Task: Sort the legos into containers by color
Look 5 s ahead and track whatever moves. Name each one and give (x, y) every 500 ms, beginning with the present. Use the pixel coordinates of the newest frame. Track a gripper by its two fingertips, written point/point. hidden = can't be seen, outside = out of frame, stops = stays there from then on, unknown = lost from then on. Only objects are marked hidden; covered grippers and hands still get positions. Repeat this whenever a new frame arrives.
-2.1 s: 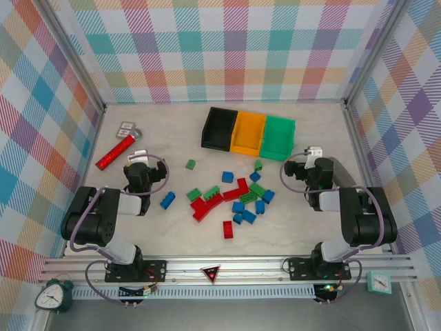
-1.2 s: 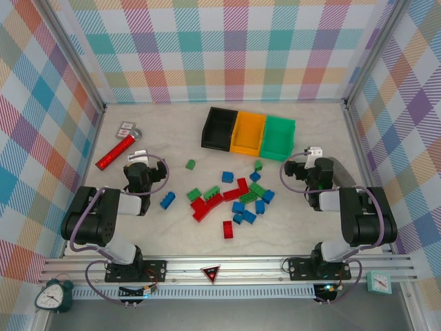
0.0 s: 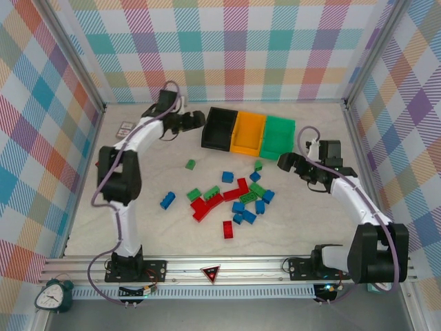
black bin: (219, 129) (210, 136) (201, 143) stops
yellow bin: (248, 134) (240, 138) (232, 143) stops
green bin: (278, 139) (270, 141) (263, 143) stops
square blue brick: (268, 197) (268, 197) (268, 197) (267, 197) (268, 177) (269, 157) (267, 147) (265, 137) stops
robot's left gripper: (187, 127)/(203, 122) (191, 141)/(206, 140) (173, 156)/(189, 155) (171, 140)/(191, 138) (168, 159)/(187, 158) (168, 159)/(187, 158) (171, 162)/(188, 162) (175, 171)/(189, 171) (181, 173)/(193, 173) (184, 172)/(191, 172) (181, 162)/(188, 162)
robot's right gripper: (279, 162)/(297, 171) (281, 173)/(299, 182) (271, 181)/(288, 190) (260, 193)/(275, 196) (266, 194)/(273, 196) (266, 153)/(273, 155) (256, 141)/(270, 145) (269, 175)/(283, 178) (271, 185)/(285, 188) (270, 184)/(284, 187) (267, 184)/(280, 187)

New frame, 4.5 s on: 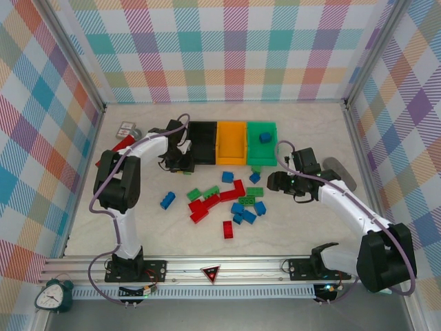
small green brick: (187, 170) (186, 171) (185, 173) (186, 173) (186, 173) hidden (200, 150) (203, 150) stops
robot's left gripper: (184, 172)/(191, 172) (181, 163)/(188, 163) (177, 173)/(190, 174) (180, 173)/(192, 174) (183, 173)/(189, 174) (181, 158)/(186, 159) (188, 138)/(201, 138) (179, 148)/(194, 150) (178, 151)/(193, 154) stops
robot's right gripper: (270, 184)/(284, 187) (267, 183)/(281, 187) (265, 184)/(279, 187) (263, 187)/(278, 190) (263, 186)/(278, 188) (263, 185)/(278, 188) (262, 187)/(276, 190) (254, 206)/(268, 207) (256, 210)/(269, 210) (255, 206)/(262, 206) (264, 159)/(270, 160)

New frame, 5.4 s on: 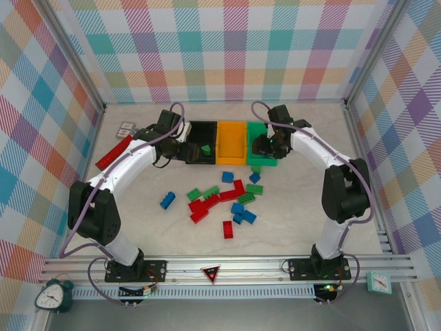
red brick: (239, 188) (239, 188) (239, 188) (239, 175) (238, 144) hidden (233, 140) stops
red brick: (228, 230) (228, 230) (228, 230) (228, 230) (228, 230) (228, 230) (228, 230) (228, 230) (225, 230) (221, 216) (218, 191)
small blue brick: (238, 219) (238, 219) (238, 219) (238, 219) (238, 219) (238, 219) hidden hidden hidden hidden (231, 211)
robot's right gripper: (254, 152)/(267, 154) (237, 183)/(250, 182) (234, 186)/(243, 184) (233, 176)/(240, 174) (229, 134)/(239, 134) (225, 187)/(236, 185) (220, 224)/(231, 220) (223, 230)/(234, 227) (218, 230)/(225, 227) (213, 224)/(219, 222) (215, 187)/(221, 186)

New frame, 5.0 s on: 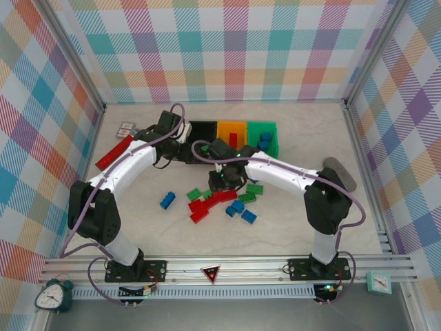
red brick: (218, 191) (228, 150) (236, 152) (236, 152) hidden hidden hidden hidden hidden (236, 152) (236, 152)
square blue brick: hidden (227, 177) (227, 177) (227, 177) (227, 177) (223, 177) (220, 179) hidden hidden (260, 151) (259, 144)
robot's right gripper: (215, 188)/(220, 187) (221, 143)/(230, 143) (225, 162)/(236, 161) (228, 178)/(240, 177) (223, 176)/(236, 174) (219, 175)/(232, 173) (212, 179)/(225, 177) (214, 182)/(221, 181) (225, 161)/(232, 160) (250, 140)/(263, 143) (255, 158)/(269, 159)

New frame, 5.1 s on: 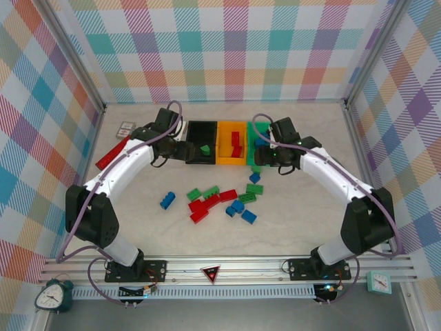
long blue brick: (167, 201) (167, 201) (168, 201) (171, 198) (207, 164) (243, 135) (253, 137) (254, 144) (254, 146) hidden (254, 146)
robot's left gripper: (174, 150)/(189, 153) (161, 187)/(177, 188) (160, 197)/(173, 198) (166, 199)/(172, 199) (202, 154)/(207, 154) (246, 132)/(251, 132) (249, 132)/(259, 130) (225, 161)/(236, 159) (207, 171)/(219, 170) stops
robot's right gripper: (259, 159)/(274, 159) (274, 177)/(289, 178) (283, 184)/(298, 186) (284, 183)/(299, 185) (282, 187)/(296, 189) (281, 187)/(295, 189) (280, 188)/(294, 190) (270, 184)/(284, 187) (249, 175)/(264, 177) (248, 179)/(260, 179) (252, 170)/(260, 171)

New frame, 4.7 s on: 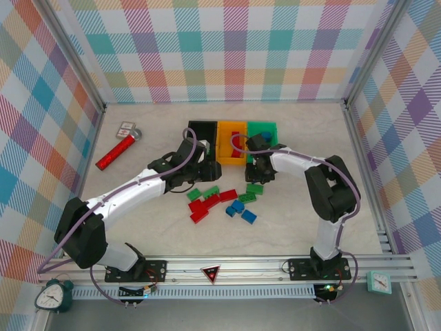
small green brick: hidden (256, 170) (256, 170) (257, 170) (257, 170) (257, 170) hidden (197, 135) stops
robot's left gripper: (207, 171)/(218, 171) (205, 172)/(217, 172) (204, 179)/(217, 179) (208, 186)/(220, 186) (204, 179)/(217, 179) (191, 183)/(206, 181) (182, 192)/(195, 188) (183, 201)/(197, 198) (184, 199)/(201, 195) (182, 198)/(197, 191) (187, 199)/(199, 192)
robot's right gripper: (250, 179)/(258, 179) (256, 157)/(264, 158) (252, 142)/(265, 144) (254, 176)/(267, 177) (249, 171)/(261, 173) (252, 169)/(258, 170) (224, 138)/(229, 138) (202, 133)/(213, 134) (220, 154)/(232, 154) (231, 174)/(243, 174) (235, 176)/(247, 176)

